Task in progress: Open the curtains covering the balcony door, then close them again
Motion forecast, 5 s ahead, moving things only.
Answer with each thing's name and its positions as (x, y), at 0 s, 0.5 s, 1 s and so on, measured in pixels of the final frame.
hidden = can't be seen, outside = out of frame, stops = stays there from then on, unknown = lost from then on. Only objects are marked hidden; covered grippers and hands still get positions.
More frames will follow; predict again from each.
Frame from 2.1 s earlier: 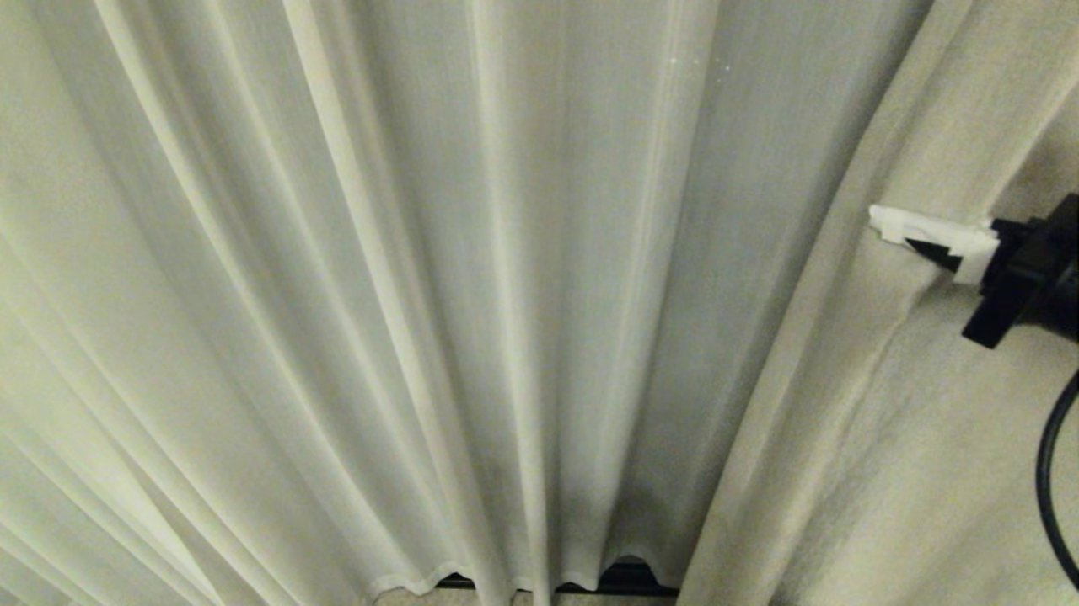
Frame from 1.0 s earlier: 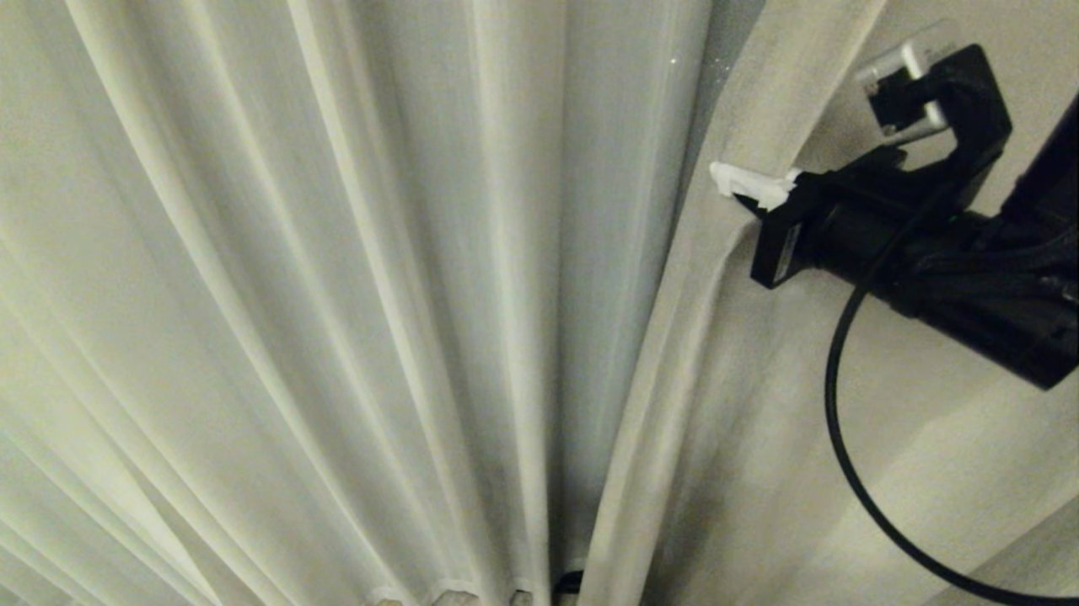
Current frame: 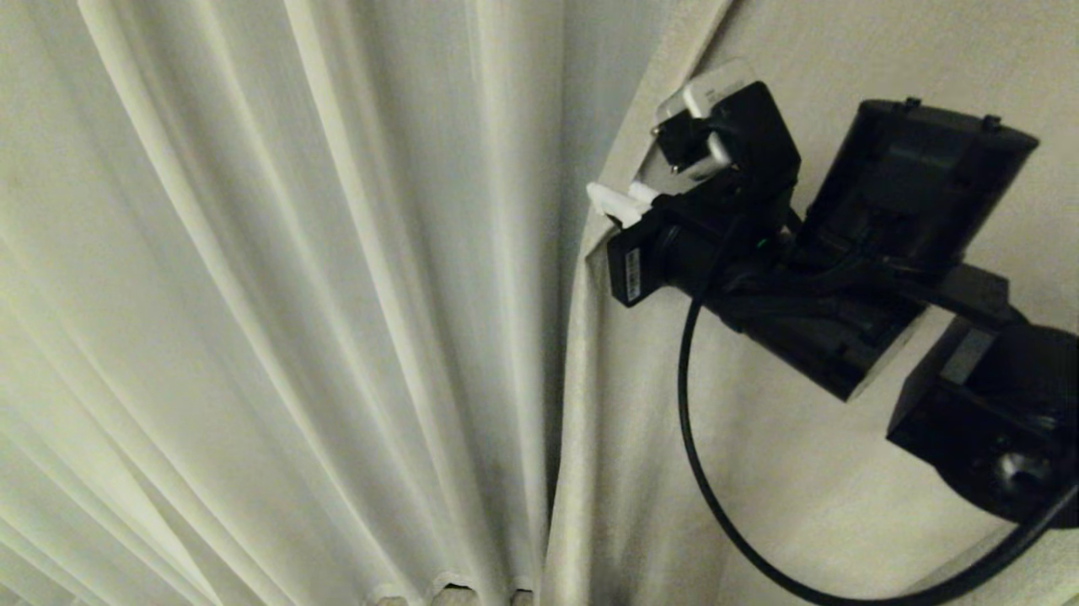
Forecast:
beige curtain: (826, 320) (815, 316) (804, 312) (792, 310) (779, 307) (781, 316) (808, 344) (844, 380) (868, 354) (878, 317) (831, 303)
robot's right gripper: (594, 210) (571, 225) (540, 243) (490, 267) (468, 290) (470, 286) (523, 229) (734, 179) (865, 160) (914, 185) (1032, 299)

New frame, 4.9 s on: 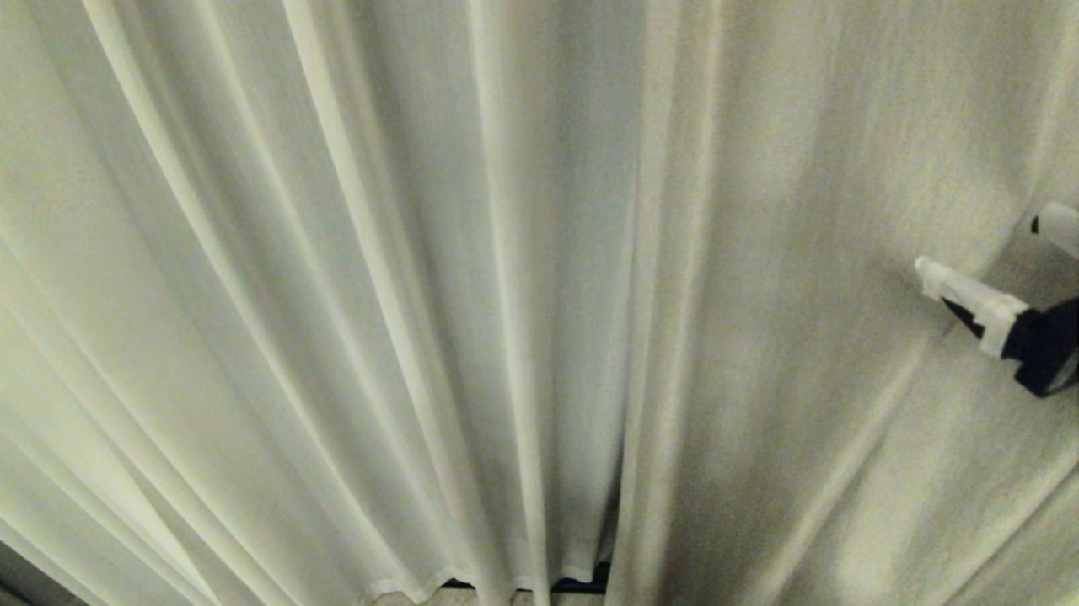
beige curtain: (853, 306) (772, 295) (711, 283) (681, 279) (654, 278) (609, 278) (577, 282) (562, 291) (556, 294) (558, 293) (564, 290)
beige curtain: hidden hidden hidden hidden (15, 591) (23, 585) (33, 576) (45, 562) (54, 553) (61, 544) (68, 529)
robot's right gripper: (995, 256) outside outside outside outside outside outside stops

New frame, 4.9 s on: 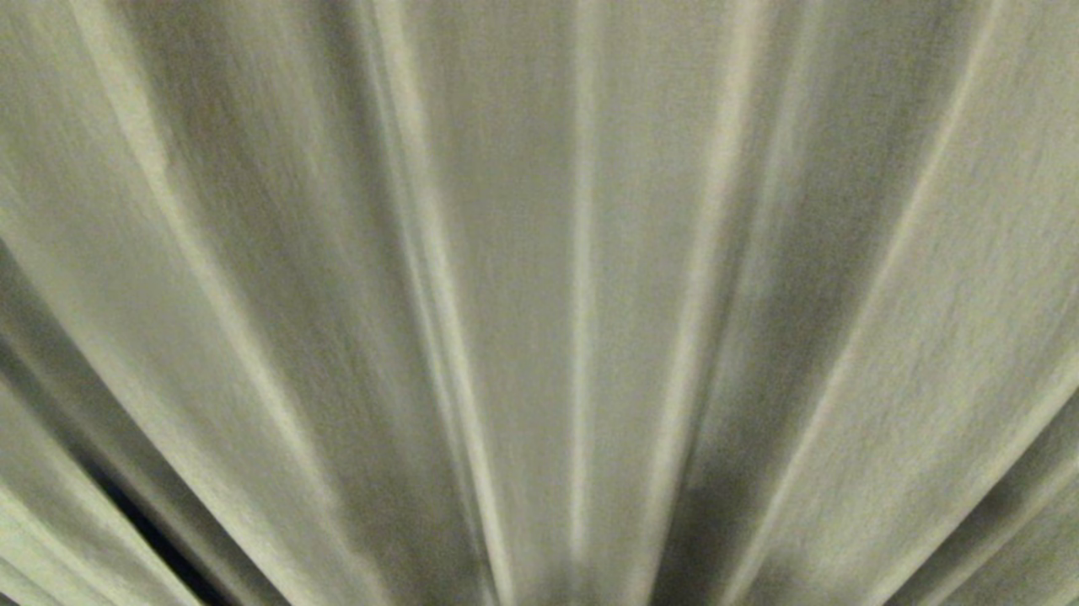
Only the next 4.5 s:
beige curtain: (561, 291) (583, 280) (622, 273) (672, 276) (727, 284) (792, 298) (848, 308) (859, 309) stops
beige curtain: (66, 535) (86, 485) (113, 421) (149, 366) (194, 326) (255, 309) (308, 299) (320, 298) stops

